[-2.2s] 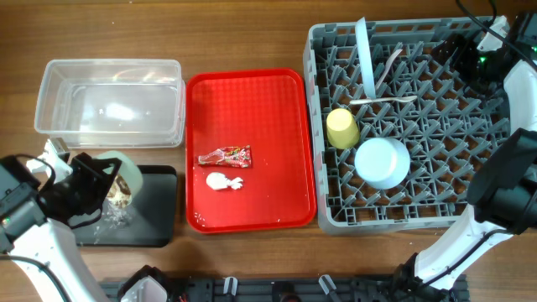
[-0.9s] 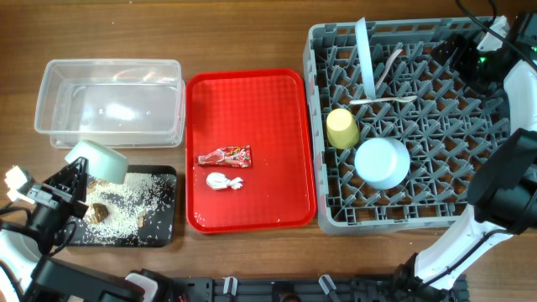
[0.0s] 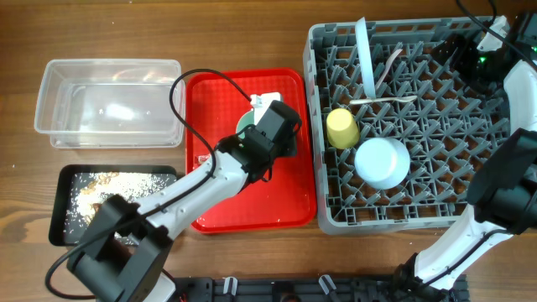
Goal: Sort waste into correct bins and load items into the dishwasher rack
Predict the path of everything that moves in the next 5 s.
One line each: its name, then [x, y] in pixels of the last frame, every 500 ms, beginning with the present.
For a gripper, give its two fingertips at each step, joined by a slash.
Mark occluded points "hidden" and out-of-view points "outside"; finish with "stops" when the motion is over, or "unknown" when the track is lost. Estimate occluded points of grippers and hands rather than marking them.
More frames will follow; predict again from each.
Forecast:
mint green bowl: [258, 130] [289, 128] [277, 133] [279, 132] stops
crumpled white napkin: hidden [223, 181] hidden hidden hidden [91, 91] stops
red snack wrapper: [226, 157] hidden [226, 157] [226, 157] [226, 157] [226, 157] [226, 157] [226, 156] [227, 162] [228, 168] [229, 169]
robot's left gripper: [283, 132]/[283, 132] [258, 134]/[281, 134] [216, 184]/[234, 182] [227, 184]/[228, 184] [172, 113]/[172, 113] [126, 117]/[157, 95] [198, 145]/[229, 140] [220, 159]/[237, 161] [216, 122]/[244, 124] [215, 163]/[254, 162] [223, 177]/[246, 146]

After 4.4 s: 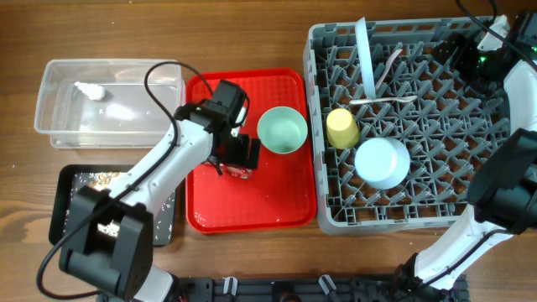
red snack wrapper: [228, 168] [229, 169] [230, 169] hidden [142, 106] [140, 112] stops
robot's left gripper: [216, 156]/[254, 161] [223, 176]/[247, 145] [232, 165]/[232, 165] [161, 113]/[162, 112] [132, 113]/[131, 83] [127, 101]/[130, 59] stops
robot's right gripper: [433, 52]/[460, 72] [433, 52]/[460, 72] [433, 52]/[460, 72] [433, 52]/[460, 72] [433, 52]/[460, 72] [433, 52]/[460, 72] [432, 52]/[460, 72] [435, 47]/[448, 79] [348, 27]/[377, 44] [292, 106]/[308, 104] [303, 110]/[312, 109]

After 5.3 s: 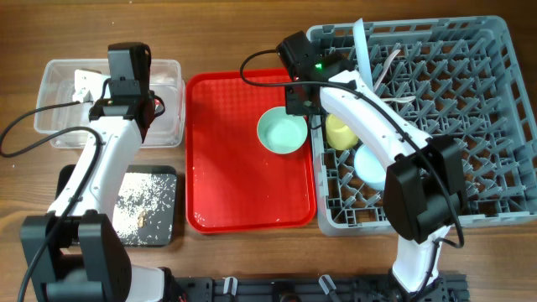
mint green bowl: [282, 130] [282, 130] [282, 130] [282, 130] [282, 130] hidden [327, 86] [354, 84] [396, 81] [407, 91] [419, 101]
robot's right gripper: [302, 105]/[312, 104] [313, 100]/[314, 100] [314, 98]/[314, 98] [295, 109]/[303, 107] [252, 147]/[267, 133] [268, 154]/[271, 151] [270, 112]/[271, 112] [386, 77]/[386, 77] [399, 81]/[399, 81] [426, 83]/[425, 93] [443, 65]/[467, 86]

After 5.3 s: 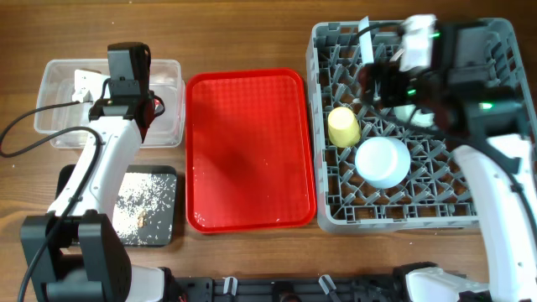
robot's left gripper: [126, 101]/[130, 60] [126, 101]/[130, 60] [126, 101]/[130, 60] [126, 101]/[130, 60] [126, 101]/[130, 60] [126, 101]/[130, 60] [126, 101]/[129, 60] [105, 101]/[105, 55] [74, 217]/[69, 175] [111, 166]/[103, 145] [138, 163]/[140, 146]
robot's right gripper: [361, 75]/[408, 70] [346, 95]/[392, 87] [366, 91]/[419, 83] [435, 151]/[501, 147] [378, 153]/[426, 143] [371, 158]/[414, 150] stops

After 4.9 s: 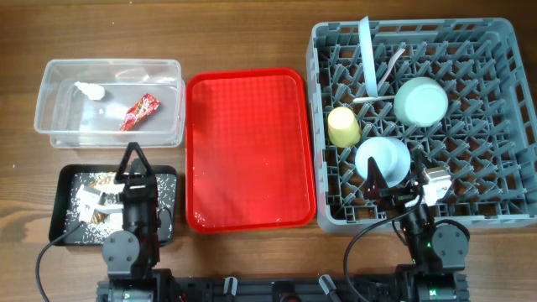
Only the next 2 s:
robot's left gripper: [136, 158]/[134, 143] [123, 166]/[164, 155] [120, 163]/[167, 157] stops

